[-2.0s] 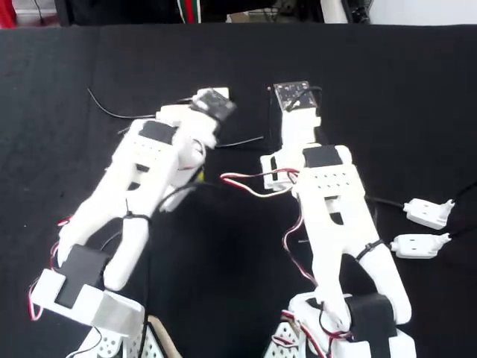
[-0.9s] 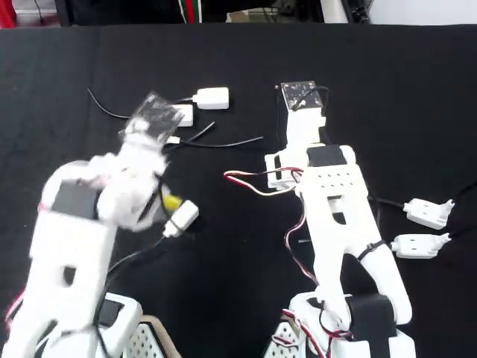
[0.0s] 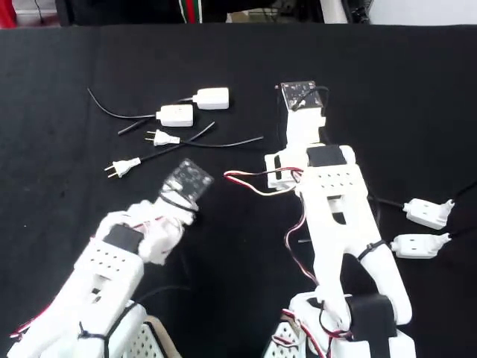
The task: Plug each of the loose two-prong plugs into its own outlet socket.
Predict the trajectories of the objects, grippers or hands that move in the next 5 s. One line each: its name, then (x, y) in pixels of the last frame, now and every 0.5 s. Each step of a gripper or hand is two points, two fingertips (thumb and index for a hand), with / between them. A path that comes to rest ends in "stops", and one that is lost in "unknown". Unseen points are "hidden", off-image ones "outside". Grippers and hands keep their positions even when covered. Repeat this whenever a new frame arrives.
left gripper: (154, 216)/(168, 226) (145, 219)/(154, 226) (84, 251)/(95, 252) (82, 252)/(92, 252) (86, 251)/(95, 252) stops
right gripper: (287, 181)/(300, 178) (284, 181)/(297, 179) (219, 193)/(230, 186) (189, 201)/(198, 192) (182, 202)/(192, 194) (182, 200)/(192, 192) (182, 198)/(192, 190) (183, 196)/(193, 187) (191, 194)/(203, 185) (212, 200)/(228, 190) (225, 206)/(243, 195)

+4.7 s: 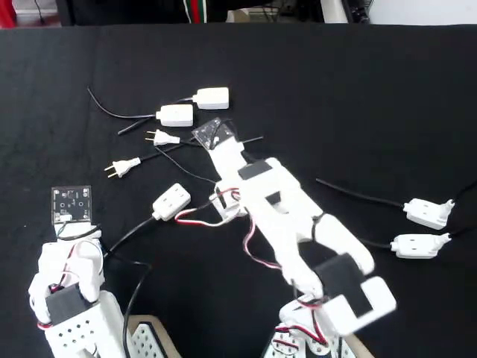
white two-prong plug with black cord: hidden hidden (234, 214) (236, 217) (233, 219) (230, 219) (228, 211) (216, 183) (193, 173) (196, 189) (197, 190)
left gripper: (87, 251)/(97, 252) (89, 252)/(98, 253) (91, 252)/(101, 253) (93, 252)/(103, 254) (94, 252)/(104, 254) (94, 252)/(104, 254) (94, 252)/(104, 254) (100, 249)/(110, 250) (131, 227)/(143, 232) (162, 194)/(182, 204) (168, 189)/(183, 200)
right gripper: (224, 204)/(243, 193) (225, 207)/(243, 196) (227, 211)/(243, 201) (229, 214)/(242, 206) (228, 215)/(239, 208) (225, 213)/(236, 207) (222, 207)/(233, 202) (209, 182)/(220, 176) (187, 176)/(199, 170) (185, 187)/(202, 181) (185, 188)/(203, 183)

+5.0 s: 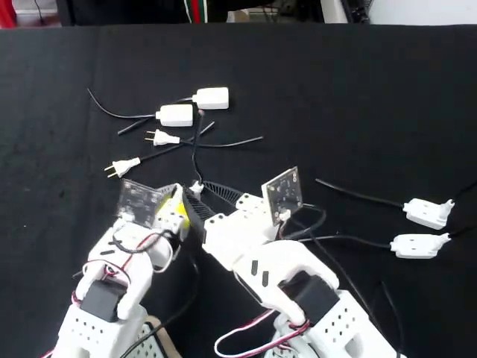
white outlet socket with black cord: (171, 202) (171, 202) (171, 202) (171, 202) (171, 202) (171, 202) (171, 203) (171, 204) (170, 207) (168, 212) (179, 208)
left gripper: (168, 189)/(183, 200) (150, 199)/(166, 204) (118, 221)/(131, 222) (84, 244)/(94, 244) stops
right gripper: (185, 188)/(203, 183) (186, 191)/(198, 184) (184, 194)/(193, 186) (178, 195)/(189, 187) (176, 192)/(188, 184) (177, 192)/(189, 184) (176, 193)/(188, 185) (176, 196)/(187, 188) (175, 200)/(187, 192) (174, 207)/(186, 198) (190, 207)/(202, 199)

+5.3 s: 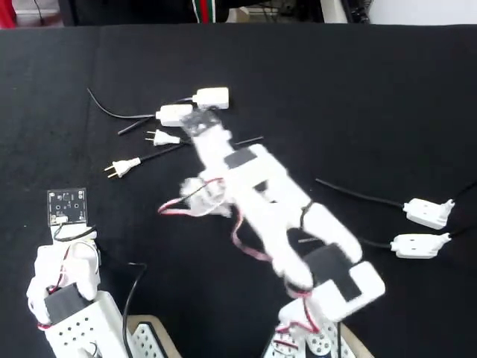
white outlet socket with black cord: (198, 197) (226, 194) (232, 193) (238, 193) (238, 193) (239, 199) (331, 167) (405, 179) hidden hidden (388, 190)
white two-prong plug with black cord: (218, 209) (244, 206) (245, 205) hidden hidden hidden hidden hidden hidden hidden (411, 196)
right gripper: (214, 201)/(226, 193) (272, 191)/(287, 185) (258, 187)/(276, 179) (221, 178)/(245, 167) (218, 203)/(250, 187) (236, 206)/(253, 194) (325, 172)/(344, 168) (390, 176)/(411, 179) (361, 164)/(385, 165) (311, 166)/(334, 164) (230, 191)/(248, 182)

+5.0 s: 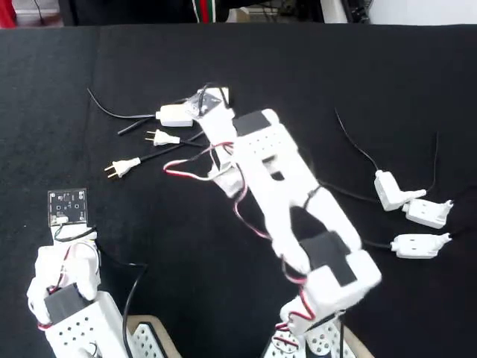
left gripper: (84, 244)/(95, 244) (84, 244)/(95, 244) (84, 244)/(95, 244) (84, 244)/(95, 244) (67, 232)/(78, 230) (58, 169)/(75, 163) (140, 134)/(154, 139) (151, 120)/(165, 130) (161, 107)/(177, 122) (163, 111)/(172, 132) (151, 110)/(157, 128)
right gripper: (230, 191)/(248, 182) (237, 181)/(254, 173) (243, 171)/(259, 164) (250, 161)/(265, 154) (262, 154)/(277, 149) (274, 151)/(288, 147) stops

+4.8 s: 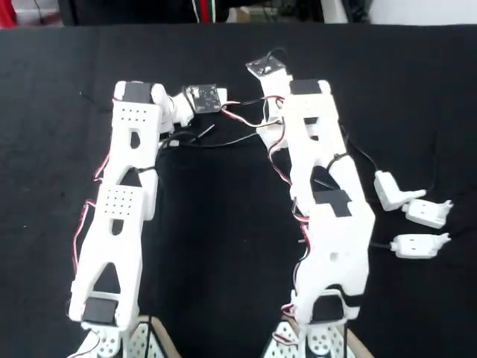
white outlet socket with black cord: (175, 112) (177, 108) (177, 109) (178, 111) (183, 115) (186, 115) (179, 103) (166, 83) (156, 80) (168, 156) (182, 227)
left gripper: (160, 112)/(165, 133) (137, 108)/(144, 122) (136, 109)/(142, 122) (137, 110)/(143, 122) (144, 115)/(149, 125) (150, 119)/(154, 130) (148, 111)/(152, 121) (142, 95)/(148, 103) (136, 95)/(143, 100) (141, 172)/(147, 177) (147, 240)/(154, 250)
human hand: outside outside (66, 357)/(104, 348) (67, 357)/(105, 353) (79, 357)/(114, 357) outside outside outside outside outside outside

